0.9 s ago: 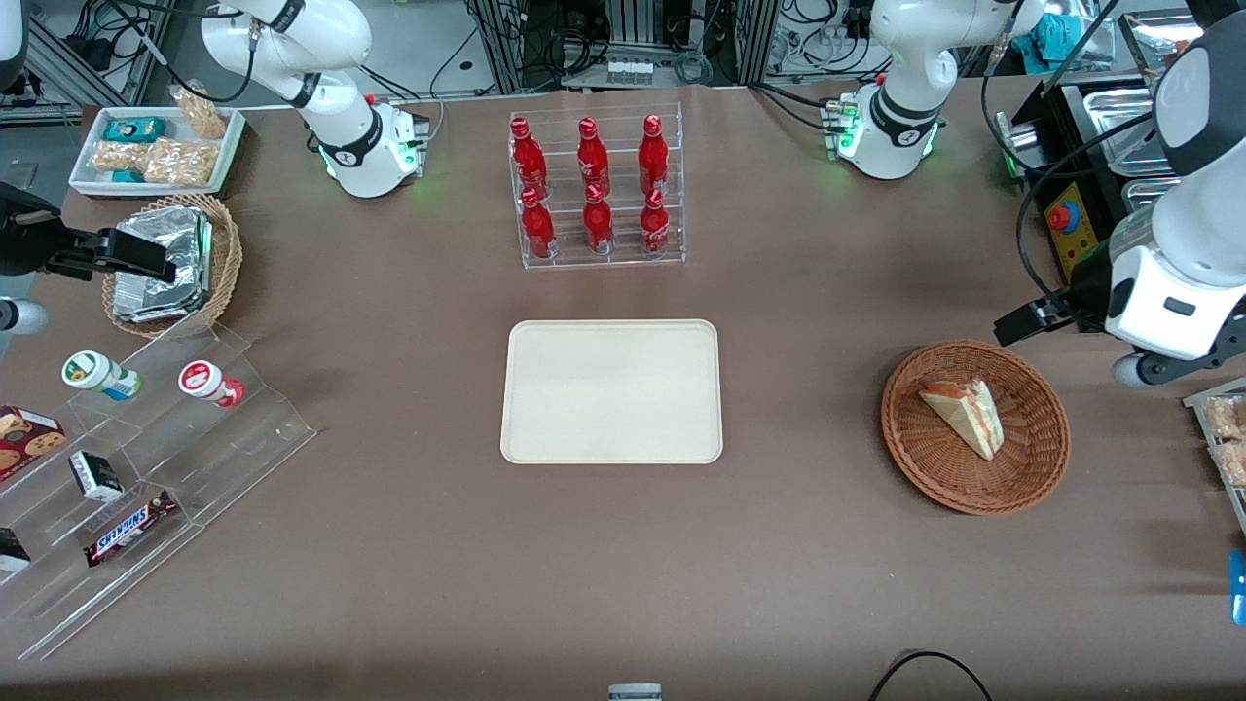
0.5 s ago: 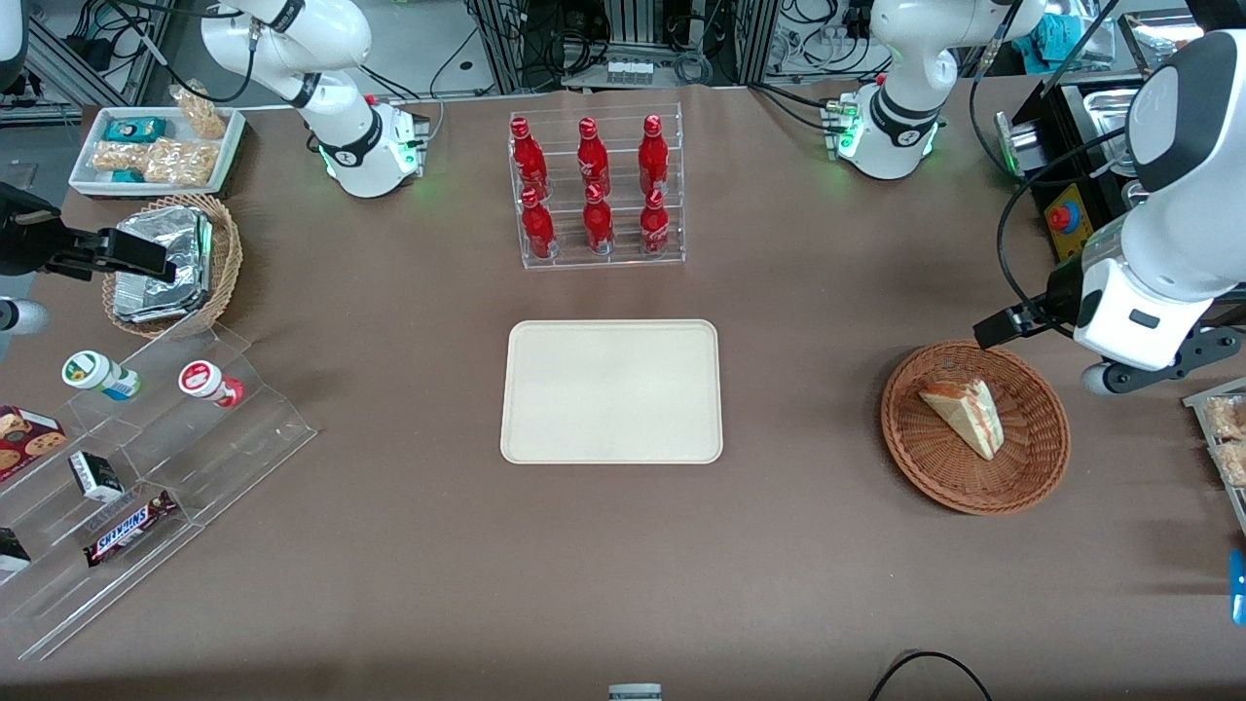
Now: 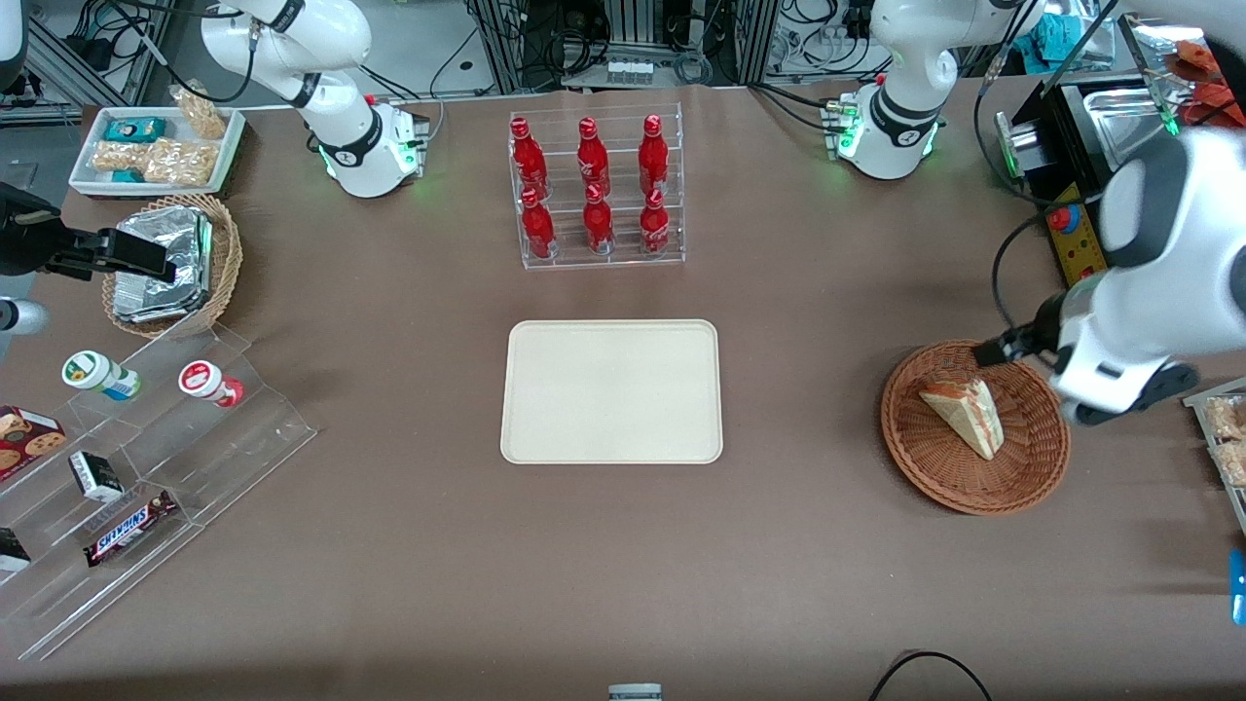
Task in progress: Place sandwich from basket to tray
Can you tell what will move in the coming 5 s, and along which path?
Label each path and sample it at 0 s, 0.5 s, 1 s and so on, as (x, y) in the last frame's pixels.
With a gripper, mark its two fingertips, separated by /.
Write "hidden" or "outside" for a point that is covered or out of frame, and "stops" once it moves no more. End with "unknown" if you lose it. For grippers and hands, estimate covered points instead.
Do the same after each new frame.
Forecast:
triangular sandwich: (968, 415) (968, 415) (968, 415) (968, 415) (968, 422) (885, 387) (758, 377) (675, 373) (651, 377) (641, 380) (639, 376)
gripper: (983, 350)/(1048, 324) (956, 400)/(1007, 376) (961, 404)/(1006, 377) (953, 414)/(986, 384) (963, 411)/(974, 401) (889, 363)/(897, 360) (742, 345)/(751, 344) (675, 337)/(684, 337) (657, 344)/(667, 343) (637, 358)/(652, 357) (620, 364)/(670, 360)

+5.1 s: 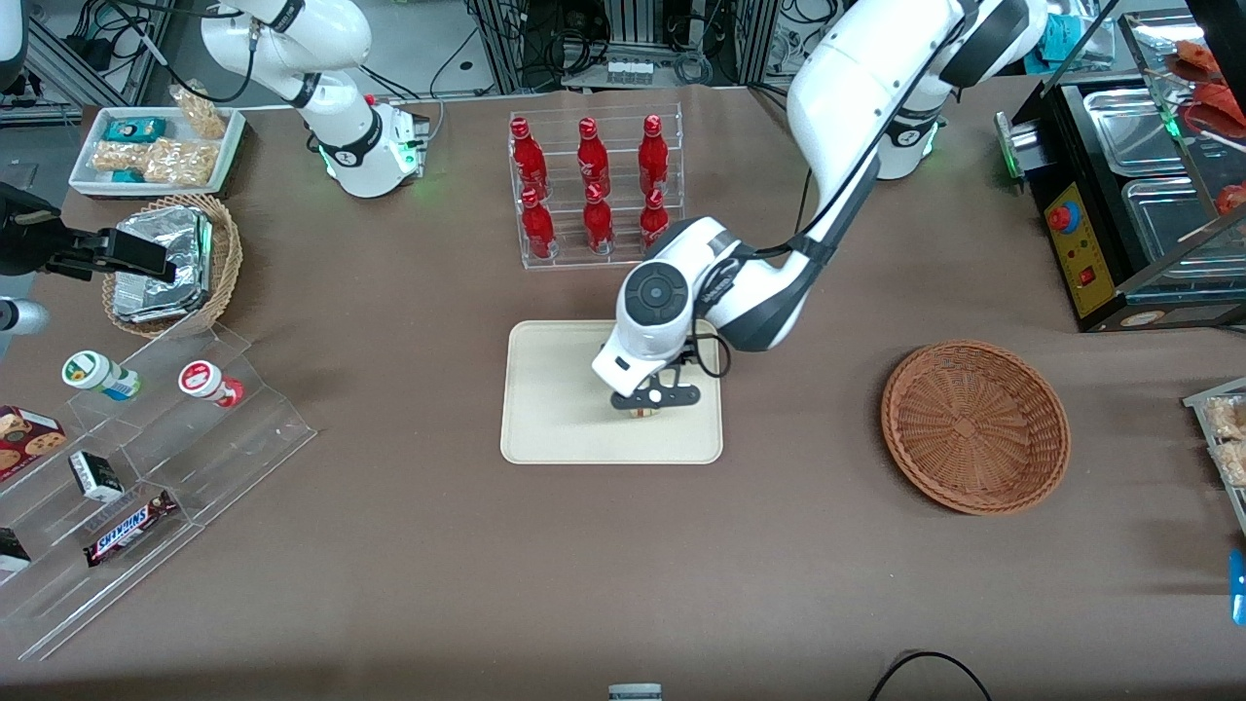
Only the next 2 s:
gripper: (624, 370)/(677, 365) (755, 367)/(819, 354) (967, 281)/(1043, 270) (1020, 244)/(1101, 232) (1023, 247)/(1104, 231)

